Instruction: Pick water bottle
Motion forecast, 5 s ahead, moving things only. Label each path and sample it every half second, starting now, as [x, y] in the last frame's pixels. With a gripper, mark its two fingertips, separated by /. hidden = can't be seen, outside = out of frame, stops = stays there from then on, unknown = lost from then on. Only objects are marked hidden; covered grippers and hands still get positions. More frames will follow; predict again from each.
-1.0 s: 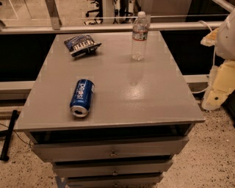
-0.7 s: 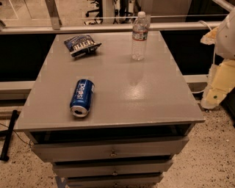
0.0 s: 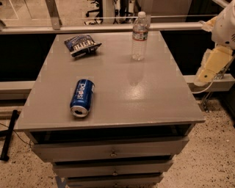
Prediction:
robot gripper: [198, 84]/[203, 28] [190, 68]/[202, 21] [181, 58]/[199, 19] [174, 58]/[192, 24] [170, 59]/[188, 25] [157, 58]/[177, 27] [144, 57]/[166, 28] [139, 54]/[159, 29] [134, 51]/[151, 32] [135, 47]/[145, 35] [135, 44]/[139, 38]

